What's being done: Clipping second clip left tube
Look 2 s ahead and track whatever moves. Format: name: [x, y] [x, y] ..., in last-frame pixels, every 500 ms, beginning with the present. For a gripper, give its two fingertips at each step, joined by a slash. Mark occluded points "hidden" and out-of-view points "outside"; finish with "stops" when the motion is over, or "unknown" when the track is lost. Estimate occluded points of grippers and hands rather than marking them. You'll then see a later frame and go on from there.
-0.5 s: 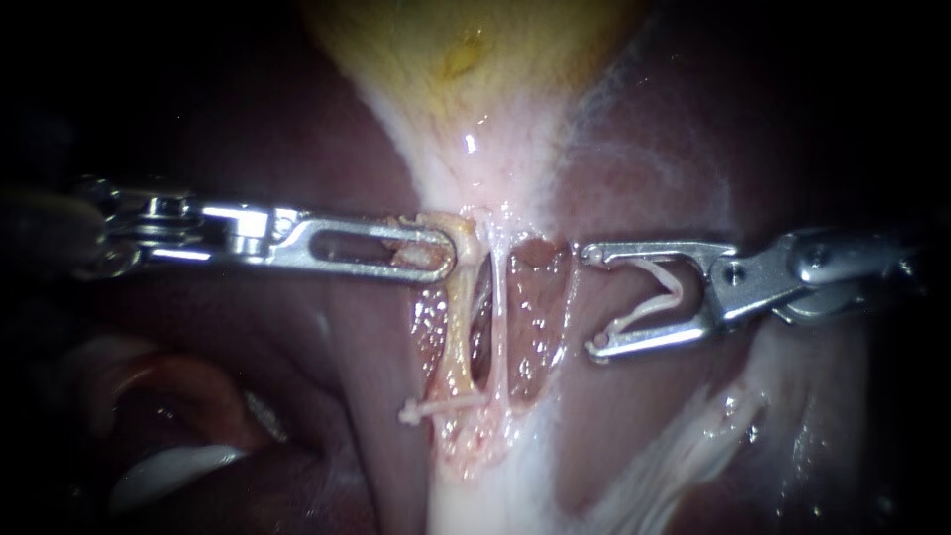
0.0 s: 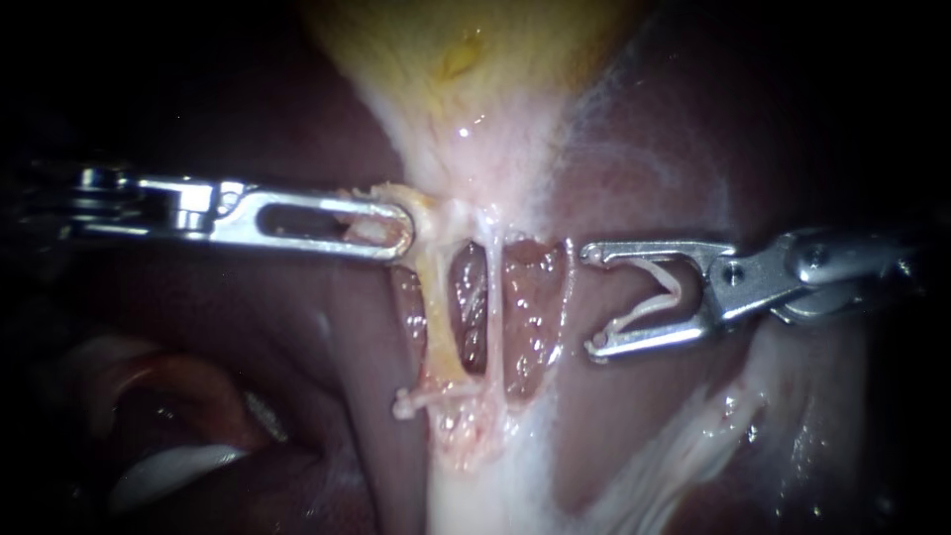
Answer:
white surgical clip: [640, 300] [606, 312] [497, 340] [449, 360] [430, 378]
right gripper: [582, 254]/[588, 352] [551, 265]/[557, 364] [450, 297]/[450, 389] [408, 322]/[404, 404] [381, 362]/[382, 405]

